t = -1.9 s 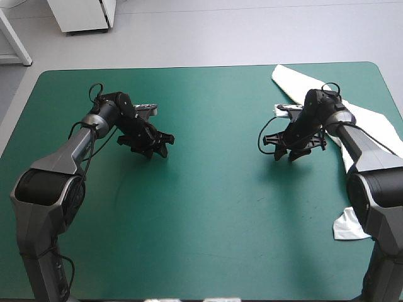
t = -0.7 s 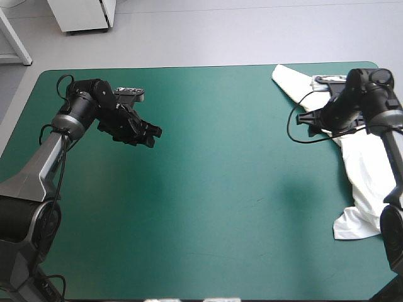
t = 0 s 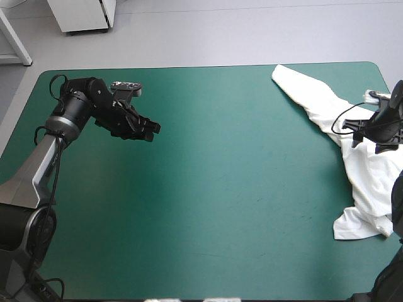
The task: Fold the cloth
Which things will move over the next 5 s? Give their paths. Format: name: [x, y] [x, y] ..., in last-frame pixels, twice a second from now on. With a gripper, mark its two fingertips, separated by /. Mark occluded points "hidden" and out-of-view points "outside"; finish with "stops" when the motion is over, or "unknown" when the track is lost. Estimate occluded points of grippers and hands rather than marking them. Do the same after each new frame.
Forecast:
white T-shirt: [359, 150] [357, 150] [318, 154] [268, 172] [233, 192] [224, 197] stops
left gripper: [133, 140]/[151, 142] [134, 138]/[152, 140] [134, 137]/[152, 139] [134, 135]/[151, 137] [135, 134]/[150, 135] [135, 135]/[150, 136] [141, 128]/[156, 129] [163, 122]/[175, 124] [174, 127]/[188, 132] [182, 130]/[188, 133] [184, 131]/[187, 132]
right gripper: [353, 148]/[377, 154] [348, 154]/[363, 154] [293, 155]/[299, 156] [235, 175]/[238, 176] [200, 204]/[203, 205] [195, 203]/[207, 196] [231, 174]/[248, 167] [257, 176]/[274, 172] [266, 180]/[283, 176] [269, 183]/[286, 179] [272, 207]/[292, 203]

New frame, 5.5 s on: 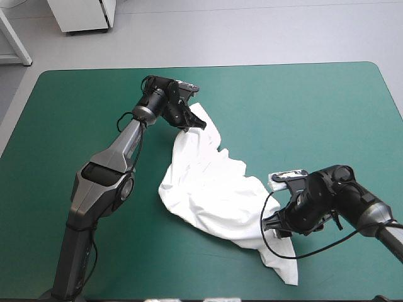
white T-shirt: [224, 197] [224, 197] [223, 186] [222, 171] [221, 131] [194, 124] [205, 164] [207, 167] stops
left gripper: [184, 131]/[187, 132] [184, 131]/[187, 132] [179, 120]/[182, 121] [169, 104]/[172, 106] [129, 61]/[134, 63] [36, 45]/[41, 46] [100, 65]/[104, 66] [134, 91]/[138, 92] [160, 111]/[165, 113] [154, 110]/[168, 114] [143, 128]/[157, 132]
right gripper: [277, 238]/[298, 234] [277, 245]/[283, 244] [286, 217]/[291, 217] [295, 185]/[300, 185] [309, 129]/[314, 129] [353, 46]/[358, 46] [305, 90]/[310, 90] [299, 109]/[304, 109] [294, 121]/[301, 122] [293, 110]/[312, 110] [299, 108]/[320, 109]

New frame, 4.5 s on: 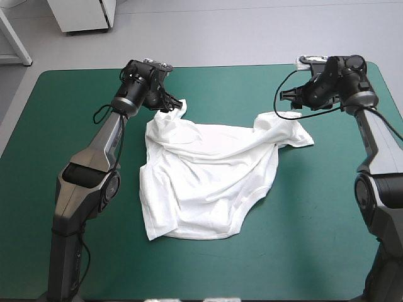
white T-shirt: [208, 169] [208, 169] [208, 169] [208, 169] [207, 169] [207, 168] [207, 168] [207, 168] [207, 168] [210, 143] [210, 117]
left gripper: [155, 109]/[168, 113] [144, 127]/[158, 131] [134, 150]/[152, 155] [136, 170]/[155, 175] [144, 173]/[147, 174] [142, 172]/[145, 173] [142, 172]/[145, 173] [142, 172]/[145, 173] [142, 172]/[145, 173] [126, 121]/[130, 122] [94, 66]/[98, 68]
right gripper: [292, 110]/[312, 110] [298, 108]/[319, 109] [303, 107]/[325, 108] [303, 108]/[325, 109] [301, 114]/[321, 115] [285, 146]/[304, 147] [300, 146]/[320, 147] [299, 144]/[311, 145] [298, 142]/[302, 142] [316, 115]/[320, 115] [344, 74]/[348, 74]

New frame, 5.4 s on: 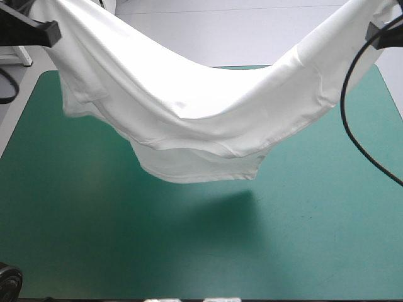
white T-shirt: [202, 96] [208, 121] [214, 145] [219, 164] stops
left gripper: [35, 18]/[40, 20] [78, 48]/[83, 50] [121, 78]/[125, 80] [152, 101]/[156, 103] [149, 103]/[157, 105] [146, 105]/[159, 107] [128, 125]/[141, 129] [107, 148]/[122, 152] [102, 160]/[113, 164] [111, 161]/[116, 163] [115, 162]/[117, 162]
right gripper: [387, 14]/[392, 14] [354, 38]/[359, 39] [322, 62]/[326, 63] [297, 82]/[302, 83] [292, 91]/[304, 92] [287, 100]/[305, 100] [286, 113]/[305, 113] [286, 126]/[305, 126] [283, 134]/[302, 133] [277, 136]/[296, 135] [268, 166]/[288, 162]

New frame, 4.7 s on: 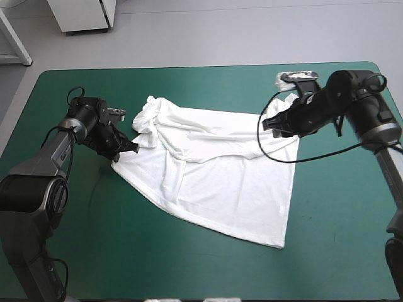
white T-shirt: [219, 165] [219, 165] [219, 165] [219, 165] [218, 165] [216, 166] [215, 163] [218, 147] [221, 131] [203, 125] [178, 103]
right gripper: [275, 137]/[293, 136] [263, 189]/[283, 184] [276, 222]/[297, 217] [273, 237]/[295, 235] [272, 240]/[292, 239] [268, 246]/[279, 246] [266, 250]/[269, 251] outside outside outside outside

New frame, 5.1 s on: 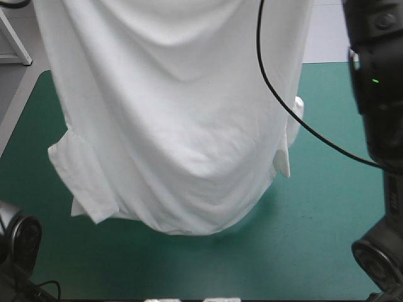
white T-shirt: [175, 98] [229, 45] [237, 87] [233, 99] [243, 122] [234, 142] [224, 173] [222, 184] [221, 186] stops
left gripper: outside outside [144, 62]/[147, 63] [139, 80]/[143, 80] [144, 118]/[147, 119] [132, 177]/[135, 178] [118, 240]/[122, 240] [112, 278]/[116, 279] [111, 279]/[116, 280] [107, 222]/[118, 223] [104, 164]/[120, 165]
right gripper: outside outside [291, 68]/[295, 68] [294, 119]/[297, 119] [312, 183]/[315, 183] [322, 212]/[326, 212] [327, 257]/[331, 257] [322, 277]/[327, 278] [321, 271]/[327, 272] [321, 221]/[335, 223] [322, 172]/[342, 174]

